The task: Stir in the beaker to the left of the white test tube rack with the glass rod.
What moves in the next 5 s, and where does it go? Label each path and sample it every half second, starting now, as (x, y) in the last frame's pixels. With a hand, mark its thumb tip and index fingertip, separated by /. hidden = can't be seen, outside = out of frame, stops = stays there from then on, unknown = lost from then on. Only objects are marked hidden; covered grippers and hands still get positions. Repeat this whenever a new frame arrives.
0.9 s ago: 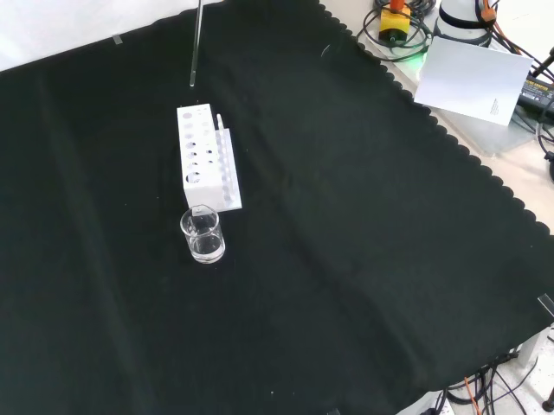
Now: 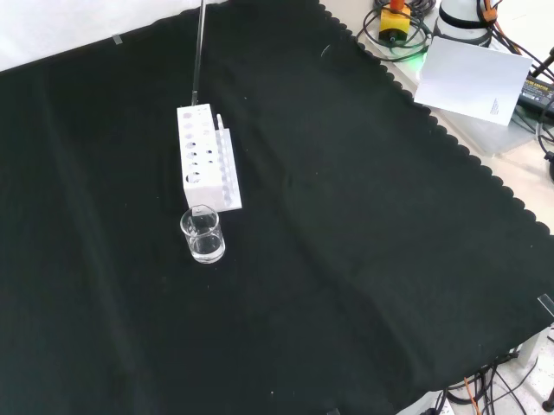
glass rod: (200, 38) (199, 66) (200, 93) (205, 115) (203, 139) (195, 161) (193, 177) (195, 183) (197, 184) (195, 191) (188, 195)
five-fingered robot hand: outside outside (211, 45)/(199, 44) (215, 67)/(203, 66) (210, 92)/(199, 92) (200, 116)/(189, 118) (195, 136)/(184, 140) (195, 147)/(184, 152) (197, 148)/(186, 153) (196, 154)/(185, 160) (188, 155)/(176, 161)

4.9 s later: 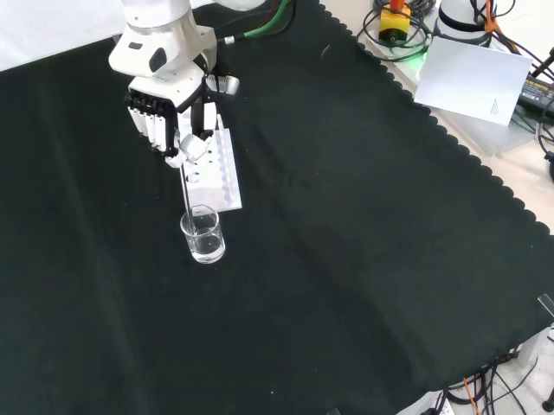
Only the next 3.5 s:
glass rod: (186, 195) (194, 191) (195, 198) (191, 192) (193, 189) (199, 196) (200, 194) (198, 186)
five-fingered robot hand: (186, 156)/(175, 162) (194, 153)/(183, 159) (196, 160)/(185, 166) (192, 154)/(180, 160) (193, 152)/(182, 158) (199, 160)/(188, 167) (200, 158)/(190, 164) (199, 148)/(189, 154)

